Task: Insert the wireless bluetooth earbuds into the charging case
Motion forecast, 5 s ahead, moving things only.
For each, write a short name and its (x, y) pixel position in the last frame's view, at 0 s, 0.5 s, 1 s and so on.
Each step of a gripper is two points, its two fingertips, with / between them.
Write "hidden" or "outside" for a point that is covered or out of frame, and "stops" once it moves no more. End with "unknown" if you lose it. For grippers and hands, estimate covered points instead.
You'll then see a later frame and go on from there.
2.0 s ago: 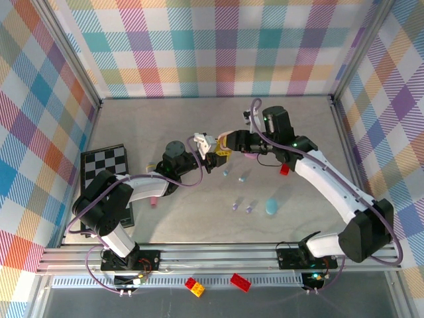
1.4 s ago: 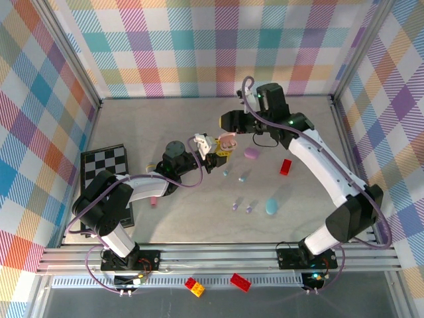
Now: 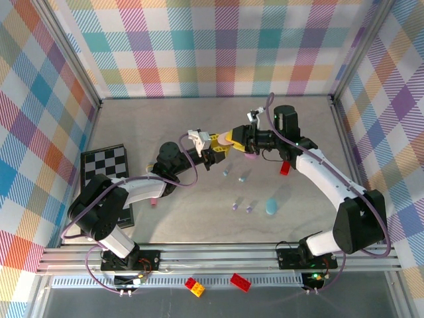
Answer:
peach charging case: (225, 138) (238, 147) (266, 170) (268, 175) (270, 176) stops
lavender charging case: hidden hidden hidden hidden hidden hidden hidden (205, 154) (228, 162) (235, 164) (236, 164)
robot's left gripper: (227, 140)/(230, 147) (222, 139)/(232, 158) (211, 151)/(224, 171) (189, 141)/(208, 154) (185, 143)/(203, 155) (185, 150)/(200, 164) (191, 158)/(197, 164) (198, 155)/(203, 162) (224, 164)/(228, 172) (230, 165)/(233, 173) (231, 164)/(234, 173)
robot's right gripper: (226, 138)/(228, 143) (242, 144)/(244, 147) (266, 168)/(269, 171) (266, 172)/(270, 176) (273, 166)/(284, 173) (274, 166)/(285, 173) (273, 167)/(284, 173) (259, 163)/(269, 168) (241, 160)/(248, 166) (236, 163)/(240, 168) (236, 164)/(238, 166)

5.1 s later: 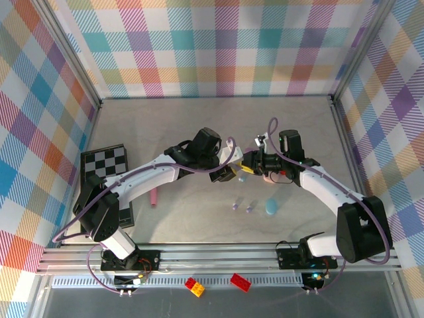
lavender charging case: (236, 164) (243, 158) (250, 155) (251, 150) stops
robot's left gripper: (231, 164)/(235, 173) (231, 149)/(243, 171) (237, 144)/(249, 165) (242, 144)/(251, 165) (247, 144)/(253, 161) (250, 142)/(255, 156) (251, 144)/(255, 157) stops
robot's right gripper: (236, 163)/(238, 166) (247, 156)/(248, 159) (256, 153)/(256, 156) (258, 149)/(257, 152) (258, 145)/(257, 148) stops

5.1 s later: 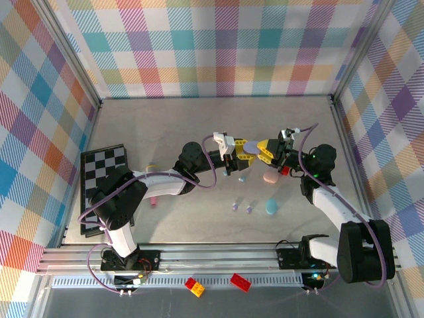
lavender charging case: (252, 147) (249, 148) (244, 157) (243, 159) (234, 155) (222, 147) (213, 142) (213, 142) (212, 142) (212, 142) (202, 136)
robot's left gripper: (252, 147)/(255, 155) (248, 147)/(250, 155) (243, 156)/(245, 165) (243, 159)/(243, 167) (240, 160)/(241, 169) (220, 149)/(223, 157) (213, 145)/(216, 152) (213, 145)/(216, 153) (212, 146)/(215, 153) stops
robot's right gripper: (258, 145)/(257, 149) (261, 147)/(260, 157) (249, 166)/(259, 154) (243, 164)/(257, 151) (245, 153)/(262, 141) (254, 159)/(269, 156) (247, 198)/(259, 204) (240, 202)/(254, 207) (236, 205)/(250, 208) (231, 211)/(245, 213) (228, 218)/(243, 217)

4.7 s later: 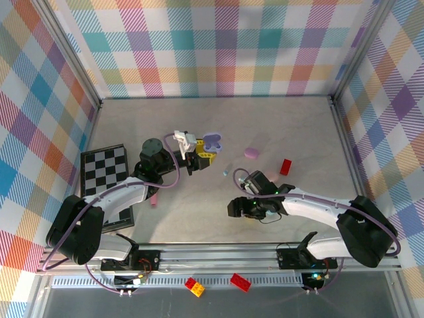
lavender charging case: (212, 142) (196, 132) (186, 127) (186, 127) (185, 127) (193, 133) (201, 140) (209, 146) (228, 158) (235, 164) (235, 164)
robot's left gripper: (212, 146)/(215, 153) (199, 139)/(203, 145) (184, 130)/(189, 136) (185, 131)/(190, 136) (185, 131)/(190, 137) (185, 131)/(190, 137) (188, 134)/(192, 140) (209, 150)/(212, 157) (227, 160)/(229, 169) (234, 165)/(235, 174) (234, 167)/(235, 176)
robot's right gripper: (229, 214)/(244, 215) (228, 214)/(244, 211) (231, 214)/(239, 206) (237, 214)/(242, 209) (239, 215)/(243, 211) (239, 214)/(242, 211) (244, 204)/(247, 203) (249, 181)/(252, 182) (244, 169)/(246, 169) (241, 167)/(243, 167) (240, 167)/(243, 167)

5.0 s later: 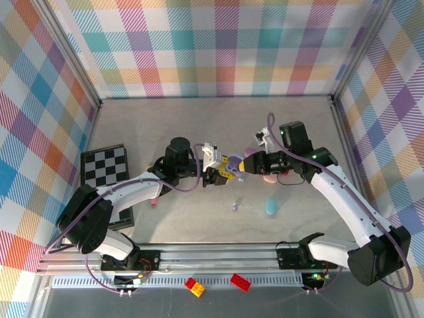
lavender charging case: (235, 164) (235, 165) (236, 164) (228, 156) (216, 148) (208, 142) (207, 140) (205, 138) (190, 127) (183, 123) (183, 123)
lavender earbud: (237, 168) (237, 168) (237, 167) (232, 159) (221, 151) (213, 144) (211, 143) (209, 140) (195, 129) (188, 125) (188, 126)
robot's left gripper: (234, 167)/(235, 176) (234, 167)/(235, 176) (235, 166)/(236, 175) (228, 158)/(229, 166) (212, 148)/(214, 156) (207, 144)/(210, 152) (207, 143)/(210, 150) (206, 142)/(209, 149) (187, 130)/(192, 135) (183, 128)/(187, 133) (182, 127)/(187, 133)
robot's right gripper: (240, 167)/(243, 167) (239, 167)/(243, 167) (240, 166)/(244, 166) (245, 175)/(253, 173) (241, 197)/(251, 199) (230, 206)/(241, 206) (226, 207)/(237, 207) (217, 216)/(227, 214) (214, 212)/(224, 205) (224, 209)/(229, 204) (224, 211)/(228, 205)

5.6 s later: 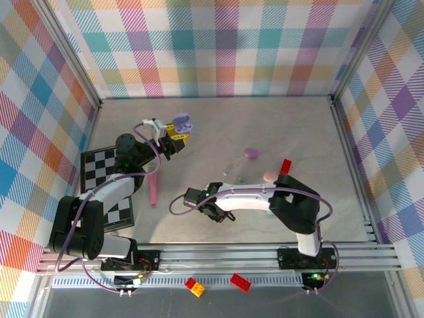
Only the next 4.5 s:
lavender charging case: (183, 123) (200, 133) (217, 144) (224, 148) (224, 149) (225, 149) (225, 148) (225, 147) (228, 147) (231, 146)
lavender earbud: (188, 126) hidden hidden hidden hidden hidden hidden (231, 149) hidden hidden
robot's left gripper: (183, 128)/(187, 134) (198, 136)/(202, 142) (220, 147)/(223, 155) (225, 151)/(228, 158) (225, 150)/(228, 157) (225, 150)/(228, 157) (225, 148)/(228, 156) (225, 149)/(228, 156) (227, 148)/(230, 155) (232, 145)/(236, 152)
robot's right gripper: (224, 209)/(227, 206) (225, 180)/(230, 178) (222, 155)/(225, 155) (220, 149)/(223, 149) (220, 149)/(223, 149) (219, 149)/(225, 149) (219, 145)/(227, 143) (215, 134)/(225, 133) (231, 140)/(241, 140) (232, 141)/(236, 147)

